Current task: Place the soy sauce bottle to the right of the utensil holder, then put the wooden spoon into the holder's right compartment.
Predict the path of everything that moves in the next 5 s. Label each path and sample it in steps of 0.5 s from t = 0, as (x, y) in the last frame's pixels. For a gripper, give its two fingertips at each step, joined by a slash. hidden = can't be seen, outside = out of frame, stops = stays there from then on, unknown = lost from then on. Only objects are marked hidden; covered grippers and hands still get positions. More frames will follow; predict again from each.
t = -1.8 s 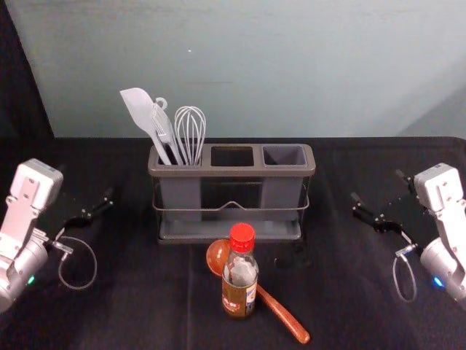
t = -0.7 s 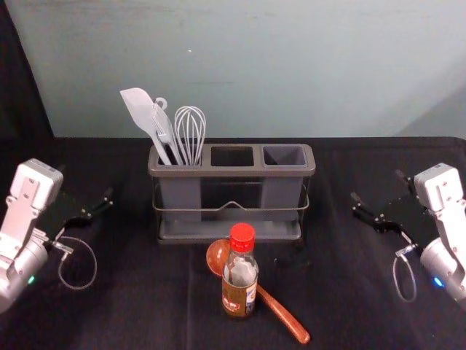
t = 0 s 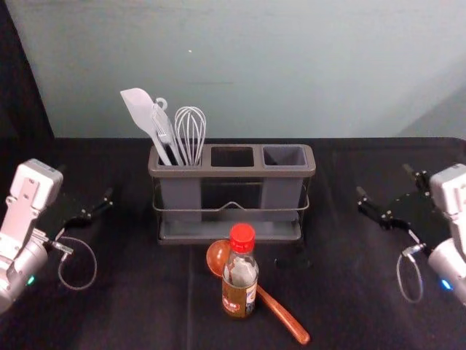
soy sauce bottle with red cap: (240, 273) (240, 273) (240, 273) (240, 273) (240, 273) (240, 273) (240, 273) (239, 274) (236, 275) (252, 273) (317, 261)
robot's right gripper: (360, 189)/(403, 167) (370, 202)/(415, 178) (334, 240)/(370, 212) (274, 262)/(304, 225) (251, 267)/(281, 225) (228, 267)/(257, 223) (218, 264)/(248, 221) (221, 259)/(245, 224) (228, 250)/(240, 233) (236, 248)/(248, 231) (305, 235)/(318, 220)

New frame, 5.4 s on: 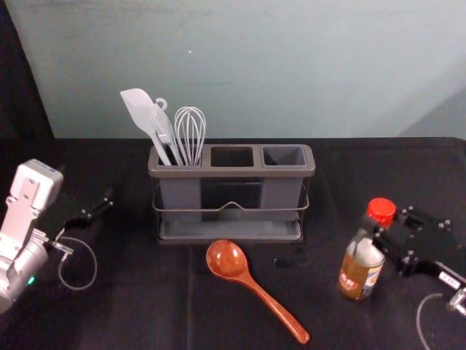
soy sauce bottle with red cap: (365, 252) (363, 218) (347, 191) (337, 179) (332, 179) (332, 182) stops
robot's right gripper: (366, 218)/(380, 206) (364, 185)/(379, 175) (344, 158)/(359, 149) (335, 146)/(349, 138) (328, 147)/(341, 139) (327, 152)/(341, 143) (321, 155)/(346, 139) (317, 158)/(352, 136) (340, 128)/(381, 103) (330, 137)/(371, 107) (315, 152)/(354, 119)

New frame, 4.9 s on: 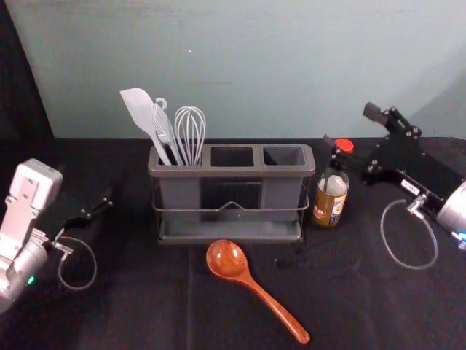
robot's right gripper: (325, 140)/(365, 108) (254, 229)/(283, 187) (226, 281)/(250, 240) (222, 293)/(246, 253) (222, 292)/(246, 253) (218, 283)/(243, 247) (214, 277)/(240, 243) (208, 279)/(234, 245) (206, 282)/(231, 247) (202, 286)/(228, 250) (203, 287)/(228, 251)

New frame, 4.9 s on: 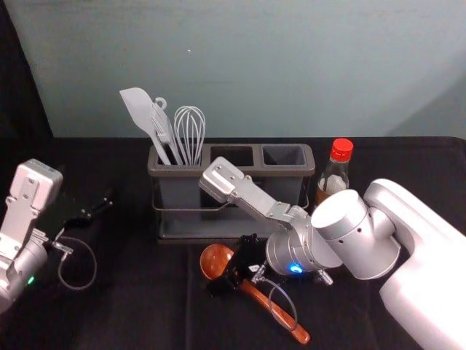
wooden spoon: (248, 287) (248, 287) (247, 288) (245, 286) (236, 264) (234, 232) (246, 173) (262, 100) (257, 73) (257, 69) (261, 80)
robot's right gripper: (203, 287)/(228, 251) (203, 287)/(228, 251) (204, 285)/(226, 253) (204, 284)/(226, 254) (195, 254)/(219, 223) (192, 223)/(218, 187) (213, 155)/(242, 117) (235, 72)/(265, 39) (228, 39)/(258, 11) (231, 43)/(260, 17) (230, 59)/(258, 33)

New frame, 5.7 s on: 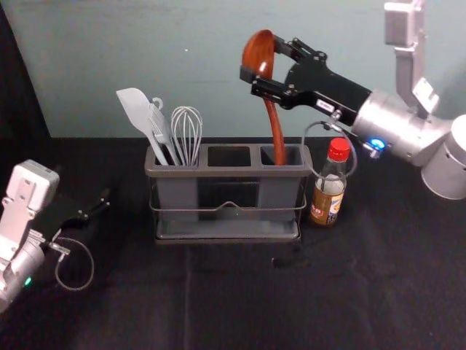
wooden spoon: (267, 96) (282, 107) (290, 118) (292, 128) (290, 137) (285, 142) (282, 147) (281, 151) (279, 152) (275, 153) (272, 153)
robot's right gripper: (247, 69)/(274, 43) (269, 80)/(296, 53) (276, 94)/(304, 67) (279, 105)/(307, 81) (273, 112)/(301, 89) (269, 119)/(296, 94) (265, 127)/(292, 103) (264, 130)/(291, 106) (264, 130)/(291, 106) (263, 132)/(295, 104) (277, 124)/(311, 96)

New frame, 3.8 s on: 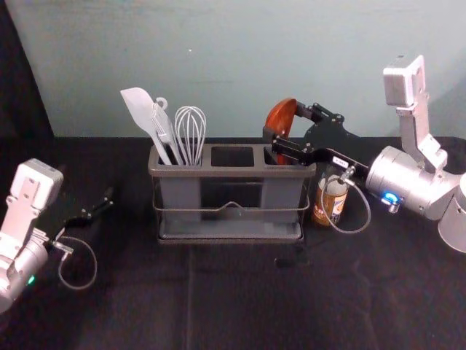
robot's right gripper: (265, 130)/(291, 106) (263, 132)/(294, 105) (264, 132)/(296, 103) (295, 115)/(334, 86) (333, 133)/(377, 108) (349, 161)/(397, 142) (345, 175)/(394, 157) (342, 179)/(391, 160) stops

